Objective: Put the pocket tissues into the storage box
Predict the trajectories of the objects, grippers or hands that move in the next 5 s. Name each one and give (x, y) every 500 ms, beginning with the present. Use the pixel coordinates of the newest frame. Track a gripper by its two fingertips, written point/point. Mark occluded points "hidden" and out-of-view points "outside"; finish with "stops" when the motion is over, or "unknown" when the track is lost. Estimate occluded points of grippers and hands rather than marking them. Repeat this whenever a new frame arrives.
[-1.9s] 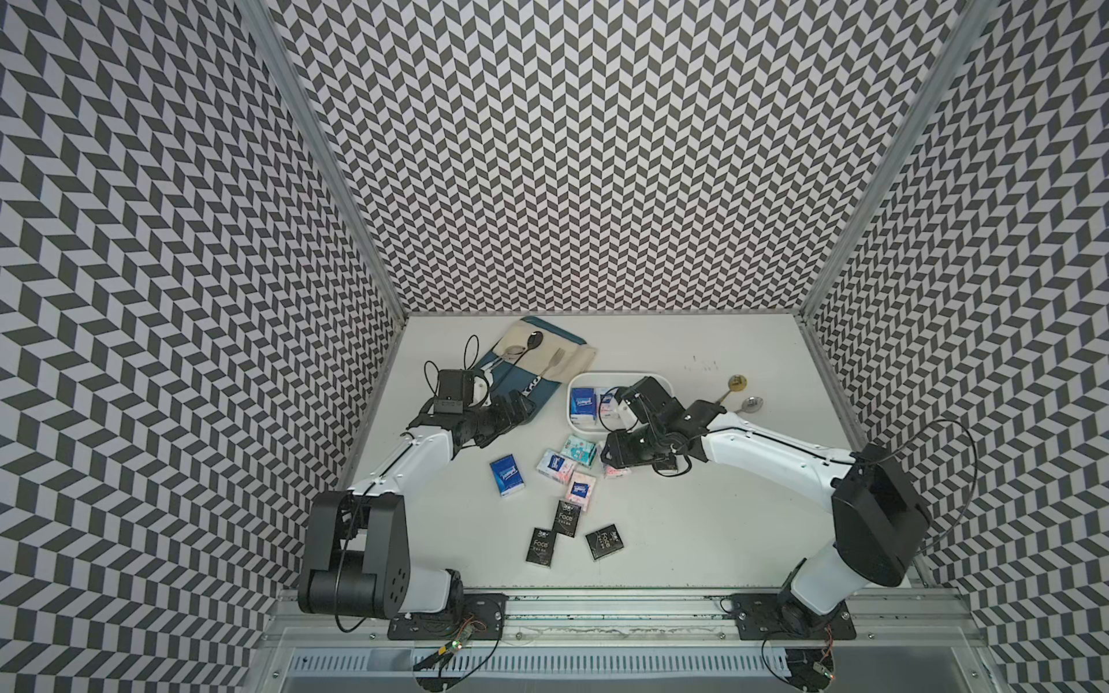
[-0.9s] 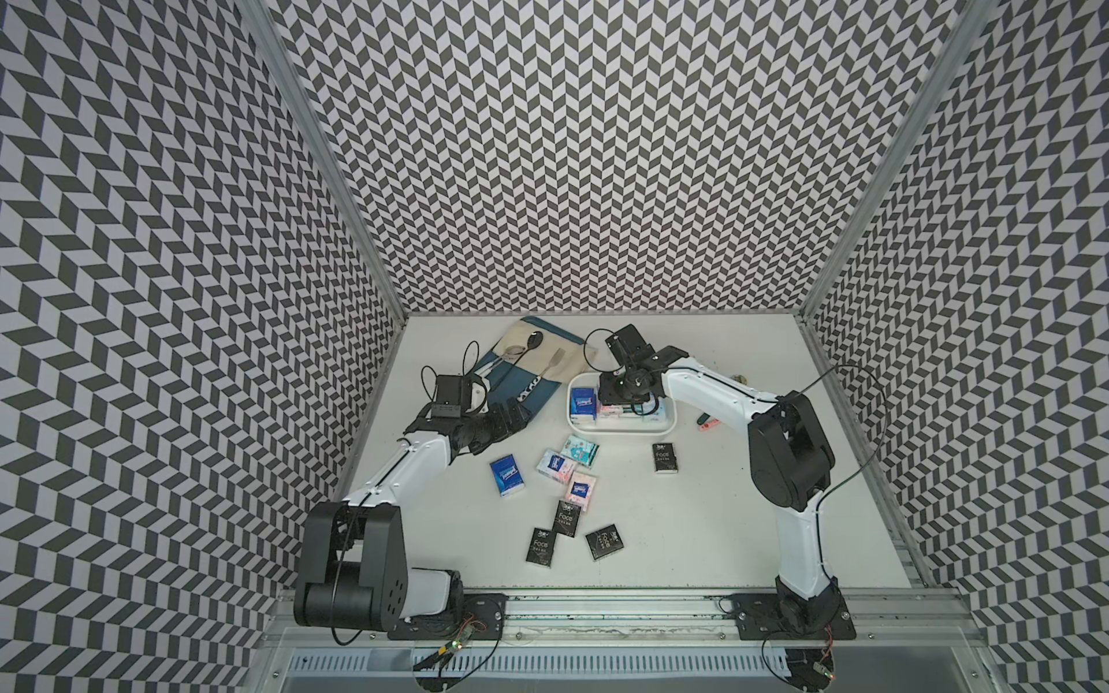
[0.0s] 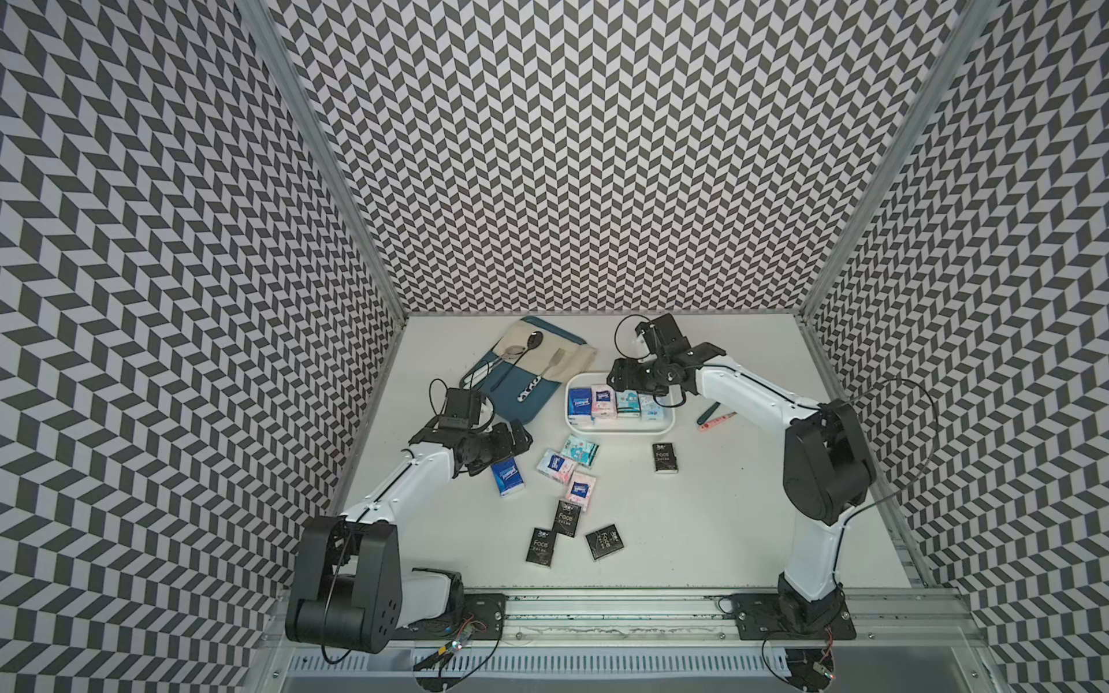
dark blue tissue pack: (506, 475) (504, 478) (501, 482) (502, 480) (505, 476) (508, 472) (509, 463) (527, 419) (591, 382) (627, 383) (629, 399)
robot's left gripper: (495, 457)/(531, 440) (488, 473)/(527, 456) (487, 492)/(525, 466) (495, 499)/(526, 464) (500, 489)/(523, 450) (497, 480)/(516, 449) (500, 473)/(513, 454) (505, 417)/(519, 406) (586, 364)/(602, 359) (634, 387)/(651, 385) (622, 394)/(641, 391)
robot's right gripper: (606, 381)/(634, 385) (626, 394)/(656, 396) (636, 401)/(667, 402) (644, 403)/(675, 404) (648, 404)/(680, 405) (651, 404)/(682, 405) (656, 401)/(687, 403) (659, 399)/(691, 403) (667, 401)/(698, 408) (688, 397)/(719, 407) (690, 398)/(721, 409)

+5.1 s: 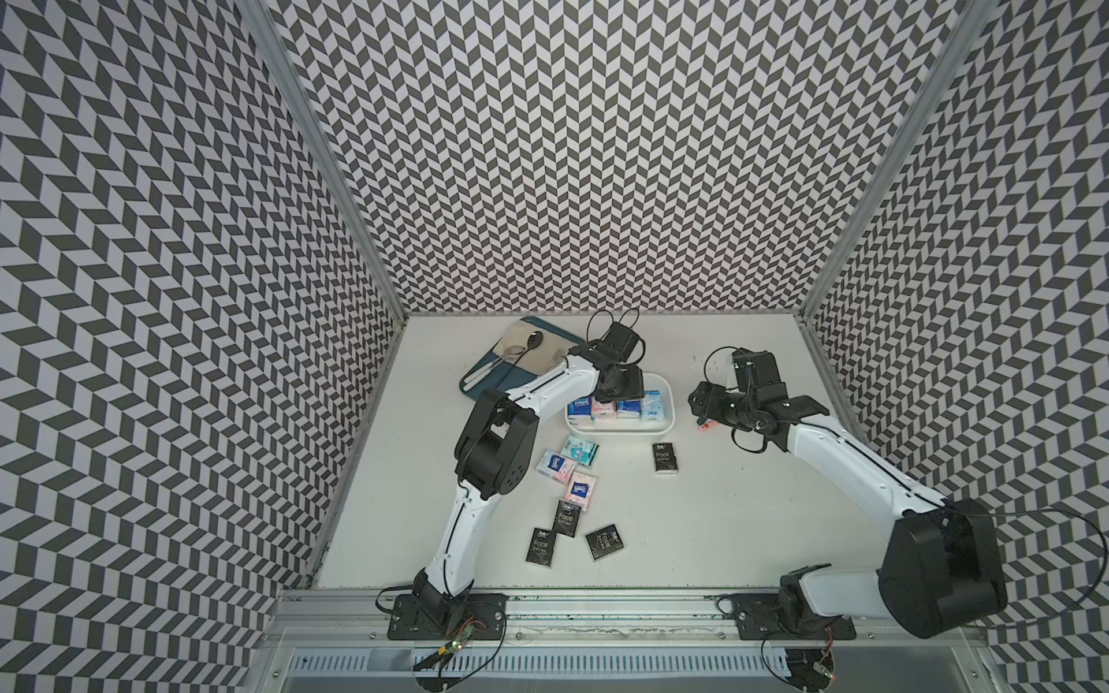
pink tissue pack: (556, 466) (556, 466) (556, 466) (556, 466) hidden hidden hidden hidden hidden hidden (646, 398)
robot's left gripper: (619, 393)/(641, 390) (612, 382)/(640, 376) (553, 364)/(581, 352) (482, 413)/(505, 393) (472, 427)/(491, 404) (473, 426)/(491, 403) (471, 426)/(490, 403) (471, 427)/(492, 401) (487, 427)/(512, 401) (507, 424)/(533, 401) (503, 418)/(531, 396)
robot's right gripper: (690, 399)/(720, 409) (673, 398)/(700, 406) (611, 411)/(635, 411) (552, 460)/(577, 445) (539, 474)/(564, 452) (540, 480)/(561, 458) (545, 479)/(561, 463) (533, 458)/(546, 448) (592, 385)/(607, 384) (642, 393)/(658, 394) (641, 392)/(657, 393)

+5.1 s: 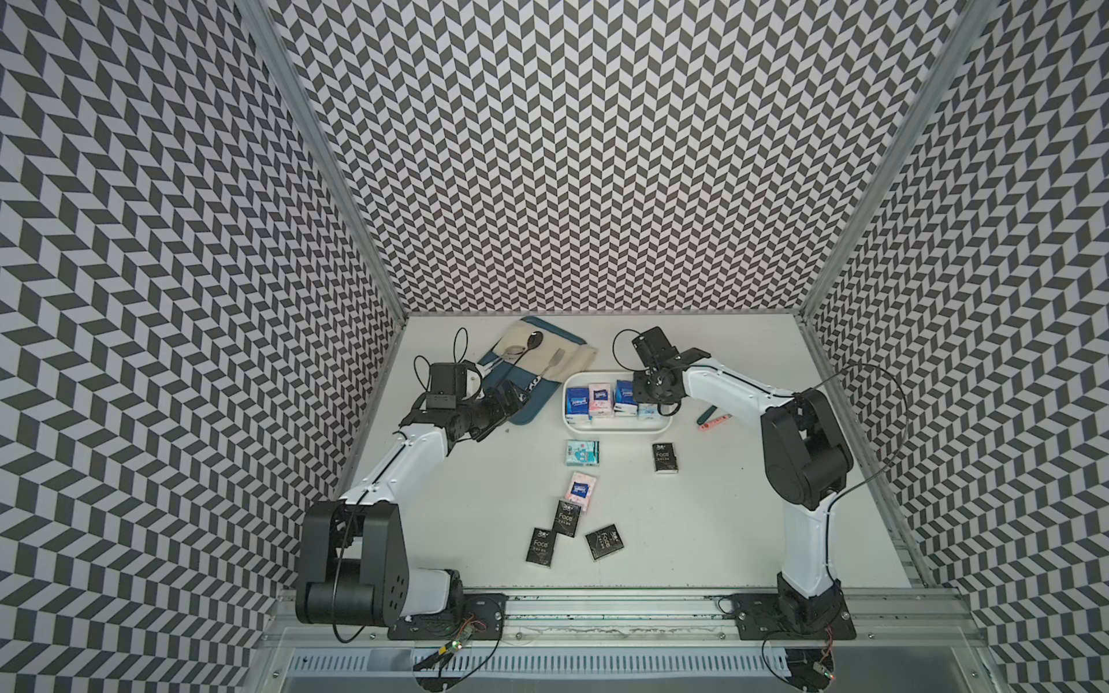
teal tissue pack: (582, 452) (582, 452) (582, 452) (582, 452) (582, 452) (582, 453) (579, 454) (575, 454) (578, 418) (595, 407) (593, 417)
robot's left gripper: (502, 418)/(530, 396) (500, 418)/(529, 396) (492, 417)/(521, 394) (485, 423)/(512, 398) stops
robot's right gripper: (640, 393)/(656, 394) (631, 389)/(657, 391) (624, 379)/(651, 380) (571, 439)/(597, 424) (562, 451)/(601, 441) (562, 452)/(603, 450) (562, 448)/(600, 448) (561, 447)/(587, 447) (556, 412)/(582, 413) (582, 393)/(608, 393) (578, 407)/(606, 406)

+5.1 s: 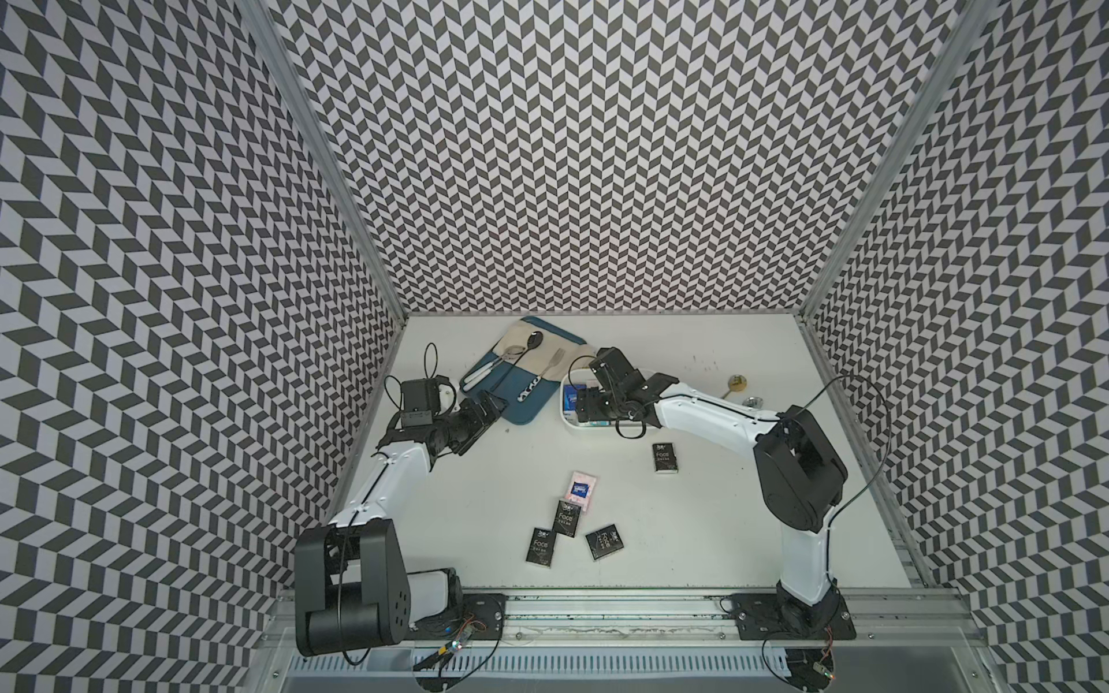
robot's right gripper: (576, 407)/(608, 406) (576, 402)/(610, 400) (579, 435)/(610, 430) (576, 487)/(609, 485) (561, 478)/(596, 482) (568, 475)/(590, 479) (575, 472)/(592, 475) (587, 481)/(611, 479) (565, 526)/(587, 512) (531, 516)/(554, 501) (557, 505)/(589, 474)

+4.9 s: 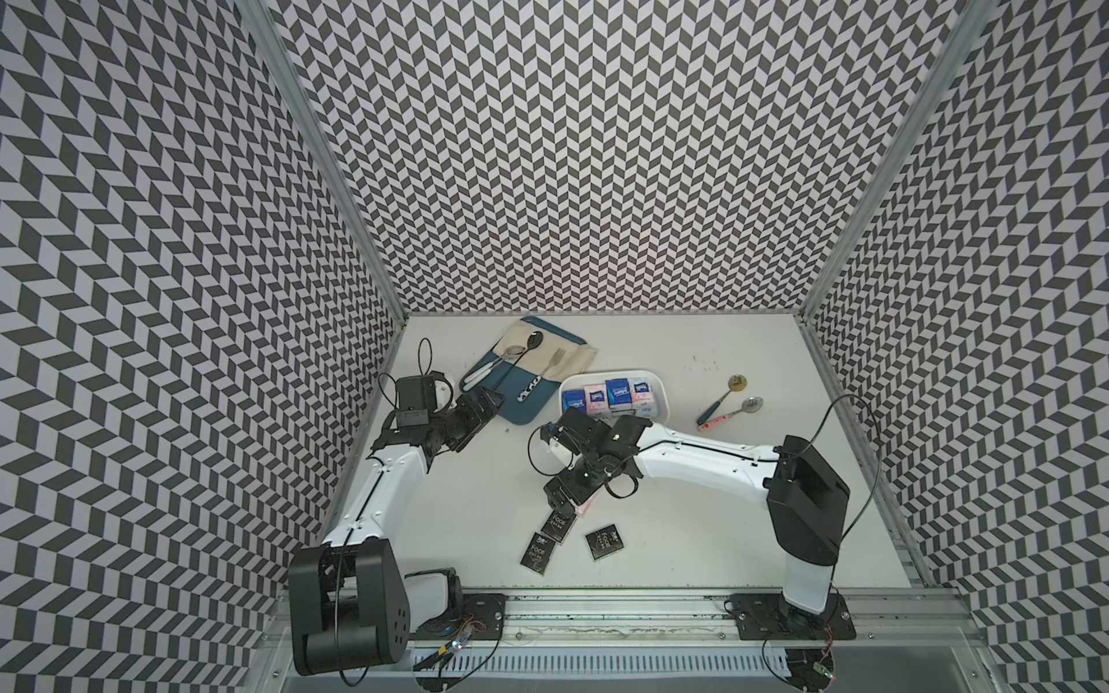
pink tissue pack: (575, 497) (575, 497) hidden hidden hidden hidden (631, 421) stops
robot's left gripper: (479, 424)/(504, 398) (478, 425)/(504, 399) (477, 426)/(503, 400) (477, 426)/(503, 399) (479, 424)/(503, 397) (479, 424)/(504, 398) (481, 426)/(505, 399) (485, 424)/(509, 399) (521, 424)/(548, 403) (535, 425)/(563, 407) (534, 426)/(562, 407)
robot's right gripper: (551, 506)/(584, 476) (563, 507)/(594, 477) (571, 504)/(595, 479) (570, 485)/(591, 467) (608, 407)/(635, 403) (620, 400)/(646, 400) (610, 409)/(641, 408) (614, 396)/(651, 395) (636, 436)/(675, 432) (650, 459)/(683, 455) (655, 460)/(676, 458)

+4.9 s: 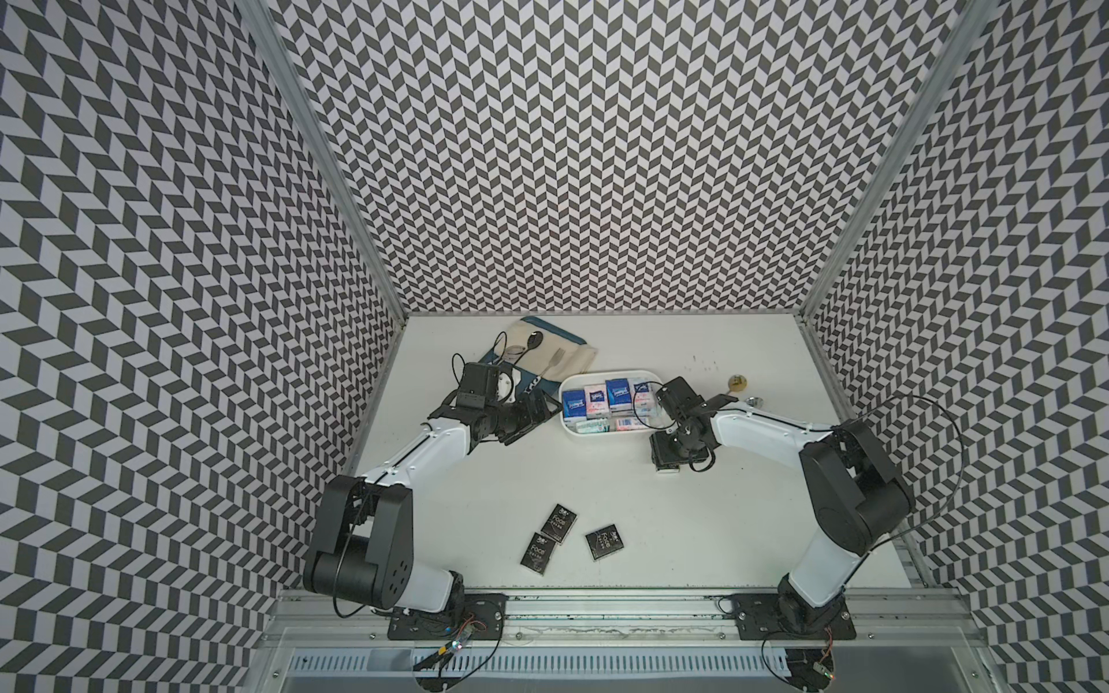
black tissue pack: (665, 457) (672, 452) (667, 405) (653, 407) stops
black tissue pack: (603, 542) (603, 542) (603, 542) (603, 542) (603, 542) (603, 542) (603, 542) (603, 542) (598, 539) (582, 528) (581, 531)
robot's left gripper: (534, 426)/(562, 407) (534, 425)/(562, 407) (533, 424)/(562, 407) (532, 426)/(561, 408) (530, 427)/(560, 409) (528, 422)/(557, 403) (508, 419)/(535, 397) (500, 420)/(527, 397) (494, 420)/(521, 397) stops
robot's right gripper: (653, 460)/(678, 458) (665, 452)/(683, 451) (660, 396)/(678, 395) (642, 398)/(660, 398) (635, 401)/(662, 402) (636, 415)/(665, 412) (603, 519)/(633, 498) (623, 554)/(637, 536) (616, 550)/(632, 527) (587, 533)/(611, 507) (575, 544)/(608, 515)

